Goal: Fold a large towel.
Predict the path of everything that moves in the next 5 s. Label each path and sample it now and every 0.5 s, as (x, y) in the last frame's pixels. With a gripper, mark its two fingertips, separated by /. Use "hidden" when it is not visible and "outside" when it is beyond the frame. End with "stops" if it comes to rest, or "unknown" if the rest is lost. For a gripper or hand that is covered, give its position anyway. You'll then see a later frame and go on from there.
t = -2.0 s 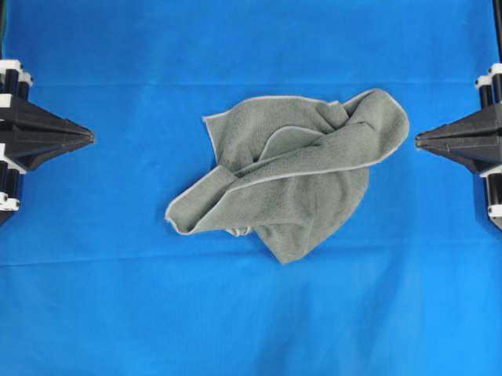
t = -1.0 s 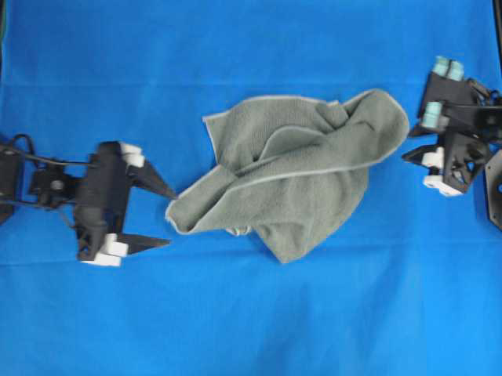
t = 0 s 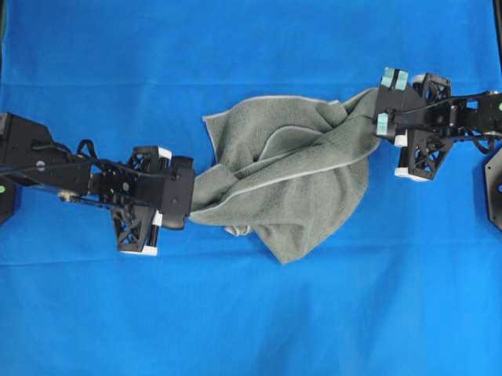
large grey towel: (292, 170) (292, 144) (292, 118) (304, 68) (278, 87) (264, 173) (269, 206) (270, 137) (272, 128) (274, 156) (275, 161)
robot's left gripper: (188, 212)/(187, 217) (191, 164)/(191, 171) (152, 57)/(152, 67) outside (56, 50)/(56, 59) outside (60, 75)/(62, 84) outside (121, 75)/(124, 81) (147, 200)/(149, 205) (151, 209)/(158, 226)
robot's right gripper: (382, 143)/(385, 130) (405, 106)/(410, 90) (469, 93)/(469, 69) outside (496, 9)/outside outside outside outside (426, 22)/(440, 9) (418, 186)/(423, 172) (398, 204)/(404, 191)

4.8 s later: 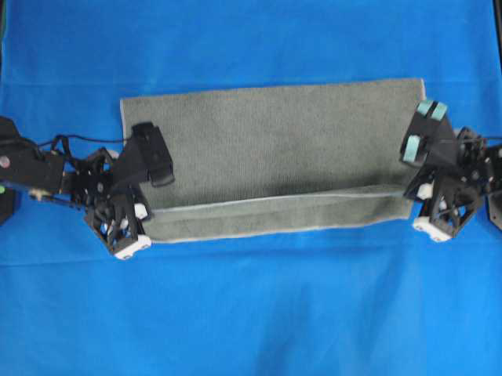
large grey towel: (274, 160) (276, 162) (276, 162) (276, 162) (276, 155) (280, 137) (284, 115) (266, 140) (296, 155) (366, 178) (333, 183)
robot's left gripper: (152, 214)/(154, 219) (150, 199)/(161, 237) (142, 113)/(154, 150) (148, 88)/(157, 125) (146, 99)/(148, 107) (136, 62)/(139, 68) (121, 97)/(123, 104) (177, 241)/(175, 249) (311, 312)/(310, 322) (418, 351)/(418, 361) (392, 345)/(392, 354)
robot's right gripper: (405, 201)/(410, 188) (395, 225)/(408, 180) (401, 126)/(427, 83) (393, 102)/(415, 63) (392, 85)/(398, 72) (409, 55)/(418, 41) (423, 74)/(431, 58) outside outside outside outside

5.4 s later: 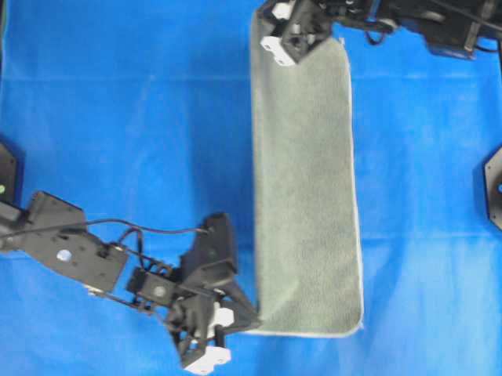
large grey towel: (305, 186) (292, 183) (281, 183) (272, 182) (272, 182) (272, 181) (273, 177) (272, 159) (268, 158) (266, 197) (266, 203)
robot's left gripper: (261, 333)/(262, 340) (229, 315)/(231, 353) (206, 297)/(206, 344) (177, 149)/(176, 197) (186, 32)/(202, 71) (209, 30)/(228, 59) (224, 39)/(228, 45) outside (208, 35)/(211, 43) (191, 172)/(191, 180) (197, 229)/(196, 237)
robot's right gripper: (259, 8)/outside (242, 19)/outside (263, 37)/outside (342, 51)/outside (333, 56)/(359, 13) (311, 60)/(334, 23) (318, 46)/(327, 33) (325, 13)/(334, 0) (338, 41)/(346, 25) (333, 182)/(337, 165) (322, 235)/(323, 217)

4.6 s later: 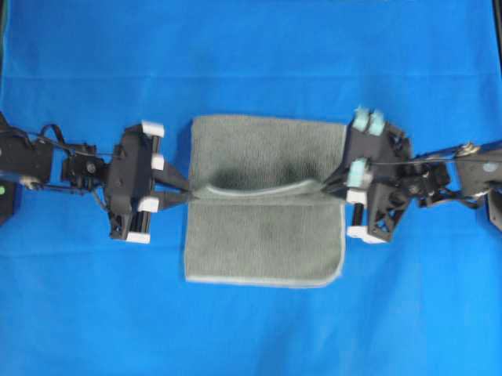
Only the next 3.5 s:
robot's left gripper: (192, 190)/(191, 198) (198, 231)/(197, 238) (204, 238)/(195, 278) (190, 245)/(176, 289) (112, 161)/(98, 214) (51, 124)/(44, 176) (57, 132)/(53, 177) (57, 131)/(53, 176)
robot's right gripper: (330, 196)/(333, 179) (320, 236)/(321, 219) (322, 276)/(322, 227) (334, 283)/(332, 231) (394, 217)/(391, 153) (454, 166)/(457, 104) (444, 157)/(452, 106) (443, 155)/(452, 106)

